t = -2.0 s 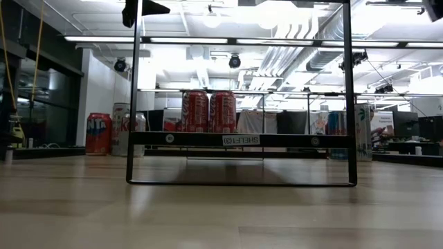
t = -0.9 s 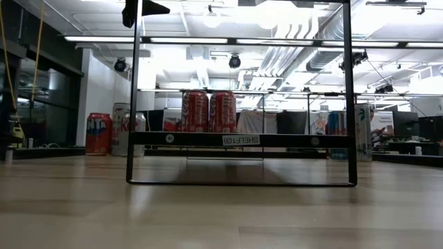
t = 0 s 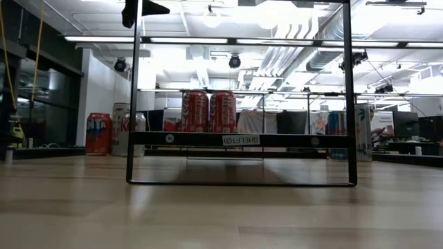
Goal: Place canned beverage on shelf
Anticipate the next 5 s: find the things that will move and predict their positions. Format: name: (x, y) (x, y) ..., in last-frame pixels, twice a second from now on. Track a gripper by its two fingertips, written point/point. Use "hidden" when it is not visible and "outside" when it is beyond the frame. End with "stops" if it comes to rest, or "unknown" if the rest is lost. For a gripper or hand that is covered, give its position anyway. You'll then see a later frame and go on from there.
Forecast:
red Coca-Cola Zero can with black lettering: hidden hidden hidden hidden hidden hidden hidden hidden (267, 30) (253, 93) (249, 96)
robot's left gripper: (171, 11)/outside (171, 11)/outside (171, 11)/outside (171, 11)/outside (171, 11)/outside (171, 11)/outside (171, 11)/outside (171, 10)/outside outside (174, 1)/outside (173, 4)/outside
robot's right gripper: outside outside outside outside outside outside outside outside (274, 2)/(280, 19) (261, 79)/(253, 83) (255, 77)/(256, 83)

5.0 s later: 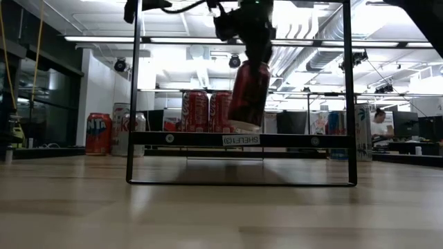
red Coca-Cola Zero can with black lettering: (249, 95) (252, 98) (251, 102) (244, 103) (238, 103) stops
robot's right gripper: (253, 76)/(257, 83) (244, 76)/(268, 82) (238, 87)/(265, 92) (230, 86)/(257, 93) (227, 86)/(255, 93) (231, 87)/(258, 93) (227, 86)/(261, 93) (237, 66)/(260, 80) (244, 40)/(234, 58) (253, 63)/(236, 78) (250, 78)/(233, 91)

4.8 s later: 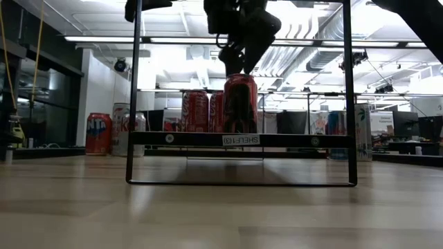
robot's right gripper: (245, 74)/(229, 86) (247, 79)/(234, 92) (247, 78)/(231, 90) (251, 78)/(222, 85) (252, 84)/(221, 87) (251, 91)/(224, 93) (246, 93)/(234, 95) (238, 91)/(258, 96) (234, 90)/(260, 96) (232, 89)/(258, 97) (227, 84)/(254, 97)

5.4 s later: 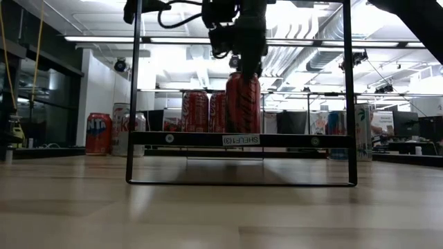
red Coca-Cola Zero can with black lettering: (243, 105) (244, 105) (242, 105) (240, 106) (238, 106) (249, 109) (258, 111) (257, 115) (250, 116) stops
robot's right gripper: (246, 85)/(247, 98) (251, 87)/(240, 99) (227, 85)/(225, 96) (247, 89)/(224, 94) (251, 91)/(220, 92) (245, 91)/(225, 92) (262, 97)/(258, 99) (254, 104)/(253, 105) (246, 103)/(244, 105) stops

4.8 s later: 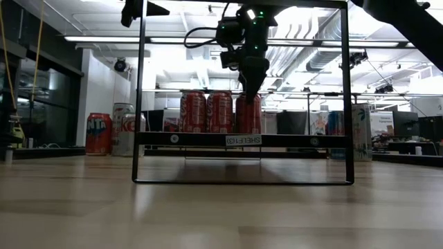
robot's left gripper: (170, 12)/outside (170, 12)/outside (170, 12)/outside (170, 12)/outside (170, 12)/outside (170, 12)/outside (170, 13)/outside (168, 16)/outside (126, 75)/(141, 73) (116, 97)/(132, 98) (117, 98)/(132, 99)
robot's right gripper: (248, 104)/(246, 105) (248, 104)/(246, 105) (248, 104)/(246, 105) (255, 95)/(252, 96) (279, 36)/(277, 55) outside/(304, 2) (301, 31)/(307, 59) outside/(272, 25) outside/(270, 29) outside/(270, 32) (265, 3)/(271, 34)

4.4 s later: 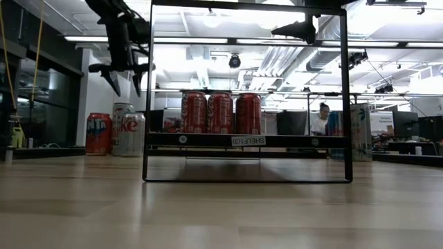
tall slim silver can: (121, 129) (121, 129) (121, 129) (121, 129) (122, 129) (123, 129) (124, 129) (128, 124) (134, 110) (142, 79) (165, 15)
robot's left gripper: (119, 96)/(135, 96) (116, 97)/(131, 98) (117, 98)/(136, 98) (116, 98)/(136, 99) (109, 108)/(131, 109) (113, 109)/(134, 110) (118, 108)/(133, 109) (119, 107)/(132, 107) (123, 88)/(135, 86) (126, 59)/(136, 54) (149, 3)/outside

